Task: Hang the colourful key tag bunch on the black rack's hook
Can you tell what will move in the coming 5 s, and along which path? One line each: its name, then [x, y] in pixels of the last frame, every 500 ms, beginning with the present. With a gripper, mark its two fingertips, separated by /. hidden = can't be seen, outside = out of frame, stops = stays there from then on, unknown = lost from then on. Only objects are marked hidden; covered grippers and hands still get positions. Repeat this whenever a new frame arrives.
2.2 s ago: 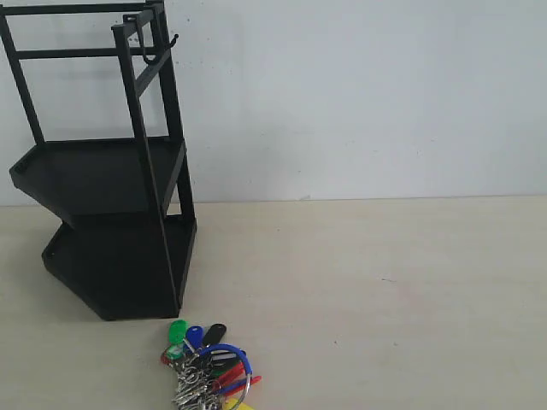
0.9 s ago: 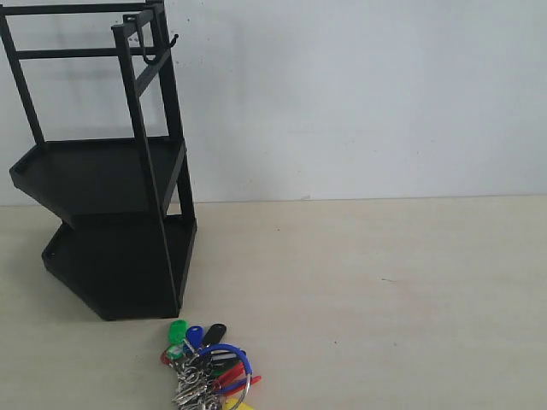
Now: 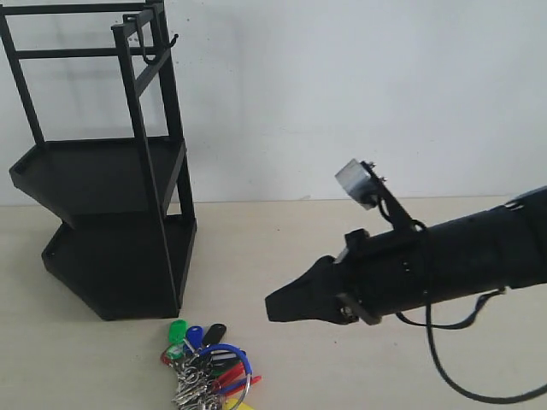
colourful key tag bunch: [209, 371] [209, 371] [209, 371] [209, 371] [210, 371] [212, 371] [214, 371] [220, 352] [228, 323] [227, 308] [226, 301]
robot's right gripper: [270, 310]/[272, 310] [229, 334]/[254, 329] [219, 355]/[244, 350] [228, 371]/[253, 365] [229, 369]/[255, 364] [239, 369]/[250, 366] [238, 358]/[241, 357] [228, 285]/[230, 284] [229, 240]/[232, 239] [232, 231]/[235, 230] [230, 238]/[233, 237]

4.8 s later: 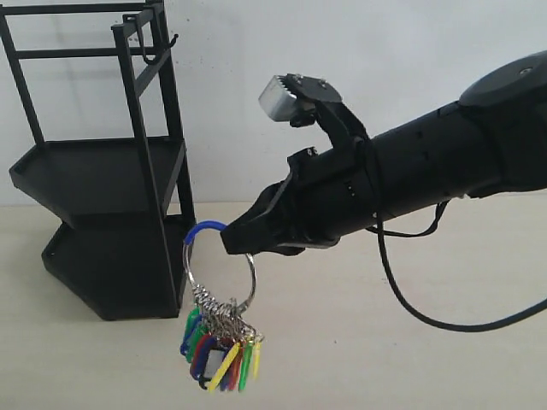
colourful key tag bunch: [220, 314] [234, 282] [224, 187] [200, 140] [183, 134] [176, 133] [172, 134] [168, 135] stops
robot's right gripper: [224, 242]/[227, 240] [243, 207]/[246, 206] [242, 98]/[246, 98] [214, 59]/[217, 59] [191, 51]/[195, 51] [167, 57]/[171, 57] [165, 70]/[169, 69] [142, 72]/[187, 67] [195, 108]/[239, 102] [363, 217]/[385, 212] [359, 344]/[359, 343]

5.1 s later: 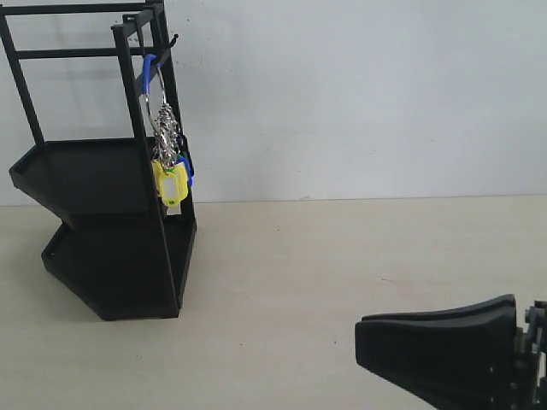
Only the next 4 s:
robot's right gripper: [360, 341]/[360, 341] [428, 367]/[428, 367] outside outside outside outside outside stops

